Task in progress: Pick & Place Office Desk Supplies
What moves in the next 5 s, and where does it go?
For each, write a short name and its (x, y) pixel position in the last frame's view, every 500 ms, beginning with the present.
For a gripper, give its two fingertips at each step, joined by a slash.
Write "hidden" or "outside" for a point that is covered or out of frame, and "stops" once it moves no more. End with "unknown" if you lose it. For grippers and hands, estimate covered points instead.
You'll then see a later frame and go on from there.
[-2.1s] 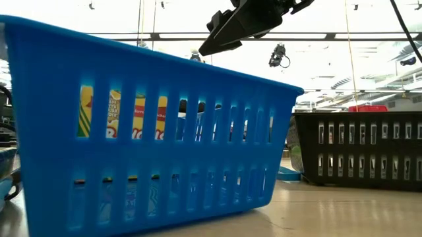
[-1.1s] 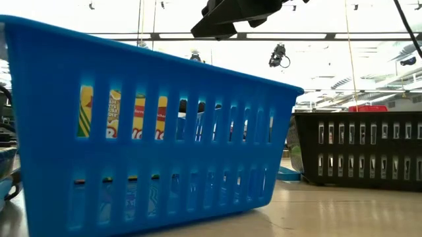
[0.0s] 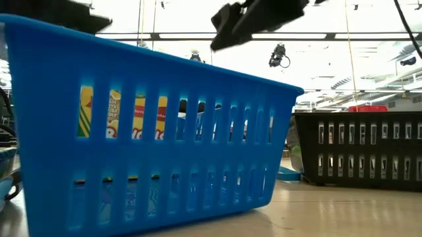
green-handled scissors: hidden hidden hidden hidden hidden hidden hidden (201, 11) (203, 7) (203, 5) (179, 8)
left gripper: (112, 22)/(109, 20) (102, 36)/(99, 40) (107, 37)/(103, 41) (107, 36)/(104, 41) (107, 36)/(104, 41) (115, 33)/(106, 30) (125, 28)/(109, 18) (142, 22)/(121, 6) (185, 12)/(172, 2) (211, 5)/(208, 0) (184, 8)/(181, 4)
right gripper: (212, 48)/(233, 33) (241, 115)/(264, 118) (248, 144)/(270, 148) (249, 159)/(271, 162) (254, 160)/(263, 162) (240, 115)/(244, 115) (221, 59)/(224, 56) (206, 12)/(208, 8) (208, 6)/(210, 3) (208, 3)/(211, 0) (209, 6)/(221, 0)

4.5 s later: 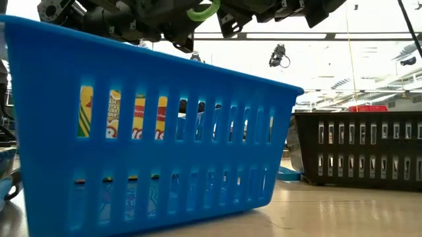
green-handled scissors: (203, 5) (179, 8) (165, 10) hidden hidden hidden hidden hidden hidden hidden hidden
left gripper: (211, 5)/(208, 0) (184, 8)/(181, 4) (167, 10)/(165, 7) outside outside outside outside (35, 5)/(32, 3) (65, 18)/(60, 14) (93, 9)/(91, 5) (94, 10)/(92, 6)
right gripper: (208, 3)/(211, 0) (209, 6)/(221, 0) (211, 12)/(229, 0) (213, 19)/(233, 1) (214, 28)/(235, 7) (215, 47)/(230, 34) (224, 83)/(232, 81) (236, 125)/(252, 129) (245, 152)/(262, 155) (248, 161)/(261, 163) (252, 155)/(262, 157)

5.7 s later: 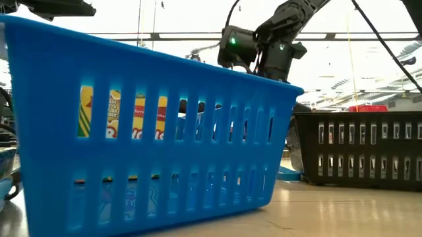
left gripper: (96, 11)/(93, 7) (96, 8)/(93, 4) (96, 5)/(94, 1) (97, 1)/(94, 0) (96, 0)/(94, 0) outside outside outside outside outside outside
right gripper: (258, 146)/(264, 147) (250, 154)/(260, 155) (241, 161)/(256, 163) (251, 156)/(256, 158) (265, 142)/(271, 144) (243, 147)/(260, 150) (246, 161)/(260, 162) (254, 163)/(261, 165) (258, 152)/(270, 154) (252, 159)/(270, 161) (251, 166)/(265, 167)

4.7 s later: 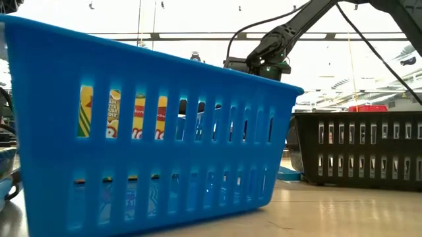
curled blue strip: hidden hidden hidden hidden hidden hidden hidden hidden hidden (299, 87) (335, 93)
right gripper: (250, 163)/(268, 165) (252, 167)/(262, 169) (256, 165)/(261, 166) (254, 151)/(266, 153) (250, 153)/(265, 155) (246, 163)/(260, 165) (253, 160)/(258, 162) (265, 142)/(271, 143) (280, 109)/(285, 110) (305, 79)/(309, 80) (343, 83)/(353, 86)

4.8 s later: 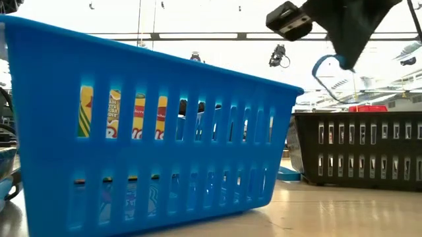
curled blue strip: (333, 77) (337, 117) (340, 137) (342, 152) (345, 166) (345, 169) (374, 165) (377, 170) stops
black plastic basket: (361, 150) (361, 150) (361, 150) (362, 150) (362, 149) (362, 149) (377, 144) (378, 148) stops
right gripper: (344, 68)/(349, 68) (343, 107)/(358, 111) (339, 114)/(364, 120) (333, 113)/(369, 120) (328, 113)/(374, 120) (272, 107)/(299, 112) (255, 143)/(282, 147) (254, 152)/(281, 156) (249, 152)/(273, 156) (257, 166)/(274, 169) (260, 149)/(265, 150)

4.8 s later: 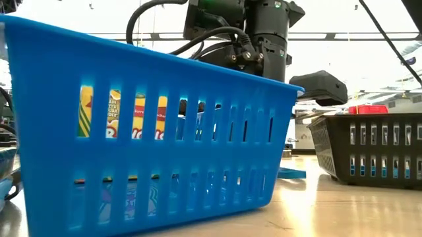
curled blue strip: (378, 171) (378, 171) (378, 171) (378, 171) (378, 171) (378, 171) (378, 171) (372, 169) (350, 164) (345, 169) (345, 169)
curled blue strip: (285, 173) hidden hidden (358, 103) (370, 150) (373, 161) (373, 161) (367, 160) (343, 157) (340, 163) (340, 163)
black plastic basket: (379, 149) (379, 149) (379, 149) (379, 149) (379, 149) (379, 149) (379, 149) (376, 147) (365, 139) (362, 150) (362, 150)
right gripper: (261, 168)/(266, 169) (257, 121)/(262, 122) (281, 82)/(285, 83) (329, 97)/(334, 98) (322, 118)/(344, 121) (272, 107)/(299, 111) (242, 133)/(265, 137) (234, 164)/(258, 169) (228, 166)/(250, 170) (229, 149)/(250, 154) (225, 161)/(245, 165)

